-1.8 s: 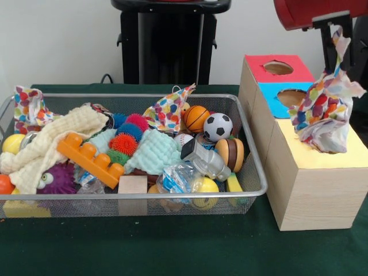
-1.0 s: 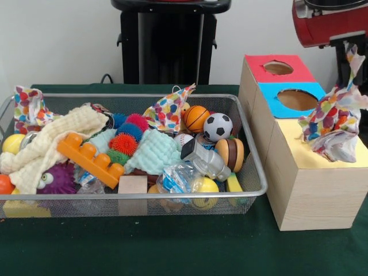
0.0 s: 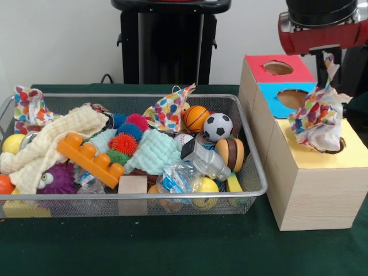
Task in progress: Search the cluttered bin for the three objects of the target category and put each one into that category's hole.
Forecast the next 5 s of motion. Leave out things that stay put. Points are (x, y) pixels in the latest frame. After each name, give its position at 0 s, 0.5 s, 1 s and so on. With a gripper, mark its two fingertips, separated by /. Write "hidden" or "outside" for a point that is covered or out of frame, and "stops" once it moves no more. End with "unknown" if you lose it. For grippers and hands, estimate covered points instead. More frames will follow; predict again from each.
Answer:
crumpled polka-dot paper: (320, 115) (313, 112) (312, 114) (312, 123) (320, 136) (327, 147) (324, 147) (320, 139) (320, 132) (321, 131) (317, 130)
gripper: (324, 88)/(324, 88) (306, 87)/(306, 87) (308, 97)/(308, 97) (310, 115)/(310, 115) (329, 153)/(329, 153) (343, 183)/(343, 183) (314, 192)/(314, 192) (308, 173)/(308, 173) (338, 153)/(338, 153) (349, 145)/(349, 145) (337, 145)/(337, 145)

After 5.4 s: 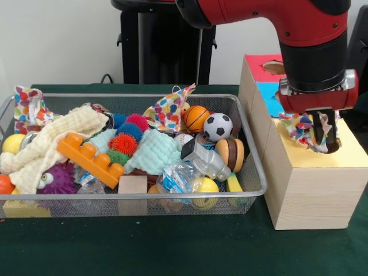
crumpled polka-dot paper: (310, 130) (309, 131) (314, 136) (321, 142) (323, 144) stops
gripper: (322, 143)/(322, 143) (319, 140)/(319, 140) (324, 155)/(324, 155) (327, 170)/(327, 170) (326, 170)/(326, 170) (326, 170)/(326, 170) (325, 170)/(325, 170) (324, 171)/(324, 171) stops

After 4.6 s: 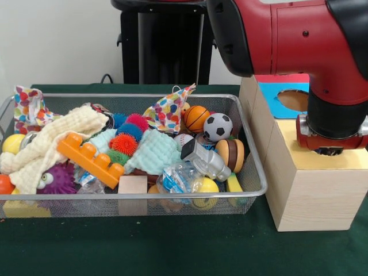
crumpled polka-dot paper: (325, 144) (325, 144) (324, 143) (323, 143) (322, 142) (322, 142) (322, 141) (321, 137) (319, 132) (320, 129) (321, 128)
gripper: (323, 170)/(323, 170) (322, 169)/(322, 169) (320, 169)/(320, 169) (319, 169)/(319, 169) (323, 164)/(308, 164) (323, 164)/(308, 164) (324, 161)/(309, 161) (325, 154)/(310, 154) (332, 150)/(314, 150) (352, 143)/(323, 143) (357, 129)/(325, 130)

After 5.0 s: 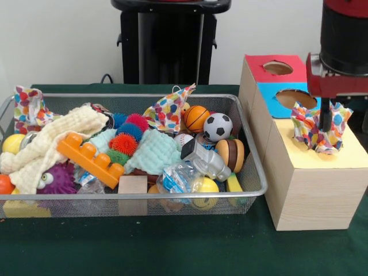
gripper: (357, 130)/(325, 131) (358, 114)/(324, 115) (360, 99)/(326, 100) (353, 92)/(320, 93) (346, 93)/(314, 93) (344, 92)/(313, 92) (345, 91)/(313, 92) (342, 95)/(313, 95) (327, 97)/(327, 97) (324, 103)/(324, 103) (321, 107)/(321, 107)

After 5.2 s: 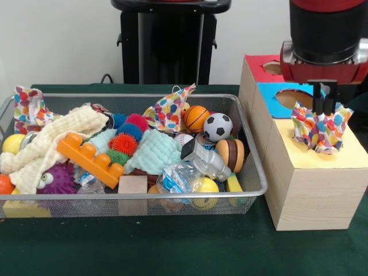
gripper: (317, 117)/(317, 117) (308, 144)/(308, 144) (306, 155)/(306, 155) (339, 134)/(339, 134) (361, 95)/(361, 95) (348, 85)/(348, 85) (337, 87)/(337, 87) (323, 107)/(323, 107) (313, 119)/(313, 119) (315, 120)/(315, 120) (321, 112)/(321, 112)

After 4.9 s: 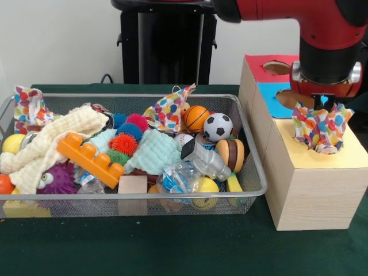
crumpled polka-dot paper: (322, 128) (322, 128) (322, 128) (322, 128) (323, 130) (330, 139) (333, 139) (331, 138) (327, 137) (322, 137) (320, 143)
gripper: (317, 118)/(317, 118) (325, 88)/(325, 88) (328, 81)/(328, 81) (321, 95)/(321, 95) (314, 114)/(314, 114) (326, 132)/(326, 132) (336, 144)/(336, 144) (332, 144)/(332, 144) (323, 124)/(323, 124) (317, 129)/(317, 129) (311, 149)/(311, 149)

